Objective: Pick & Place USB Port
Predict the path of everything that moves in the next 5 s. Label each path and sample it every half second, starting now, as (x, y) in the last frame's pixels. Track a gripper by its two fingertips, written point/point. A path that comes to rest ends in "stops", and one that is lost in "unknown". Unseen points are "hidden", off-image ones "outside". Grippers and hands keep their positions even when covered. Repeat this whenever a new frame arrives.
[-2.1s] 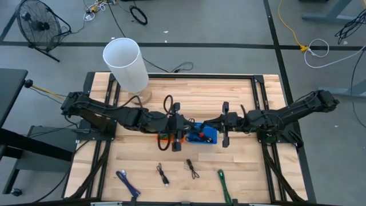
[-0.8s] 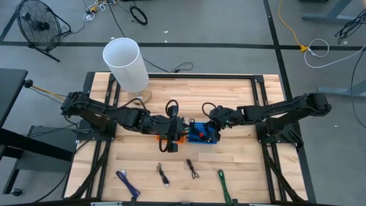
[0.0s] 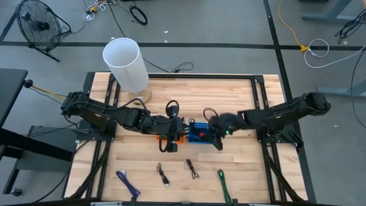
black USB cable: (193, 169) (193, 169) (193, 169) (193, 169) (193, 169) (193, 169) (191, 171) (187, 173) (190, 167) (196, 138) (196, 130)
robot's right gripper: (203, 140)/(203, 135) (203, 163)/(204, 158) (198, 169)/(199, 164) (195, 173)/(196, 168) (194, 176)/(195, 171) (195, 177)/(196, 171) (191, 181)/(192, 175) (193, 175)/(193, 175) (194, 171)/(194, 171) (204, 144)/(204, 144) (208, 131)/(208, 131)

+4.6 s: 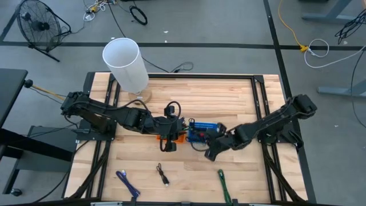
black USB cable: (163, 175) (163, 175) (163, 175) (163, 175) (163, 175) hidden hidden hidden hidden (178, 145) (184, 140)
robot's left gripper: (186, 126)/(186, 132) (186, 126)/(186, 132) (186, 126)/(186, 132) (185, 130)/(185, 135) (170, 158)/(168, 163) (164, 172)/(161, 176) (163, 170)/(160, 174) (162, 170)/(159, 174) (166, 169)/(166, 170) (178, 158)/(177, 159) (181, 129)/(181, 130)
robot's right gripper: (205, 142)/(205, 142) (208, 131)/(208, 131) (210, 134)/(210, 133) (206, 135)/(209, 130) (200, 135)/(202, 130) (196, 135)/(196, 129) stops

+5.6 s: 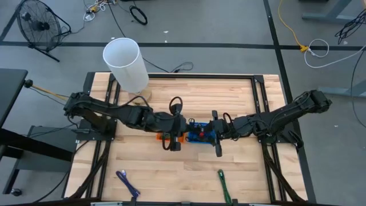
robot's left gripper: (193, 129)/(193, 130) (193, 129)/(193, 130) (193, 130)/(193, 131) (193, 130)/(192, 131) (192, 128)/(192, 132) (188, 128)/(187, 132) (187, 128)/(187, 132) (187, 128)/(187, 132) stops
robot's right gripper: (196, 138)/(195, 131) (195, 135)/(195, 128) (195, 128)/(196, 122) (195, 131)/(195, 125) (195, 126)/(195, 126) (203, 124)/(203, 124) (207, 129)/(207, 129) (210, 130)/(210, 130) (209, 131)/(211, 128) (211, 147)/(213, 142) (226, 174)/(229, 170)

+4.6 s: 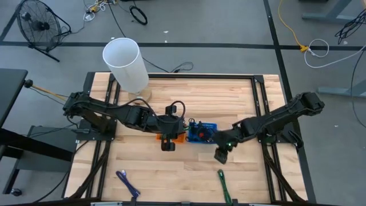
green bundled cable: (225, 187) (225, 187) (225, 187) (225, 187) (223, 182) (212, 157) (206, 138) (204, 132) (204, 131) stops
robot's left gripper: (185, 128)/(185, 132) (183, 128)/(183, 132) (183, 127)/(183, 132) (183, 128)/(183, 132) (183, 128)/(183, 132) (187, 127)/(187, 132) (198, 130)/(198, 135) (200, 129)/(200, 133) (201, 125)/(201, 130) (201, 127)/(201, 131) (204, 128)/(204, 129)
robot's right gripper: (214, 156)/(216, 151) (228, 178)/(232, 175) (225, 189)/(229, 186) (224, 187)/(227, 184) (224, 182)/(224, 182) (213, 160)/(213, 160) (207, 137)/(207, 137) (204, 130)/(204, 130) (204, 130)/(204, 130) stops

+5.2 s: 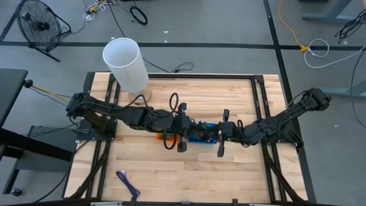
green bundled cable: (200, 129) (178, 127) (176, 129) (174, 130) stops
robot's left gripper: (203, 126)/(203, 127) (185, 120)/(185, 120) (178, 123)/(178, 124) (176, 126)/(176, 127) (174, 127)/(174, 128) (173, 124)/(174, 126) (173, 123)/(174, 127) (156, 147)/(155, 151) (133, 175)/(131, 179) (128, 181)/(126, 185) (128, 185)/(126, 189)

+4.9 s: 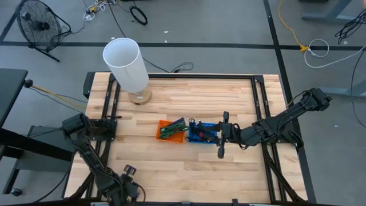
blue bundled cable: (128, 184) (133, 181) (146, 165) (164, 145) (173, 136) stops
robot's left gripper: (128, 184)/(126, 189) (128, 186)/(127, 187) (146, 167)/(146, 167) (167, 134)/(167, 135) (176, 131)/(177, 132) (173, 132)/(174, 133) (174, 130)/(175, 134) (173, 120)/(174, 124) (155, 118)/(156, 122) (147, 127)/(148, 132) (144, 132)/(144, 137)
robot's right gripper: (202, 134)/(203, 128) (202, 134)/(203, 128) (202, 134)/(203, 128) (202, 134)/(203, 128) (202, 134)/(203, 129) (202, 134)/(203, 129) (202, 134)/(203, 128) (203, 133)/(204, 128) (218, 124)/(221, 119) (227, 135)/(227, 129) (229, 142)/(228, 137)

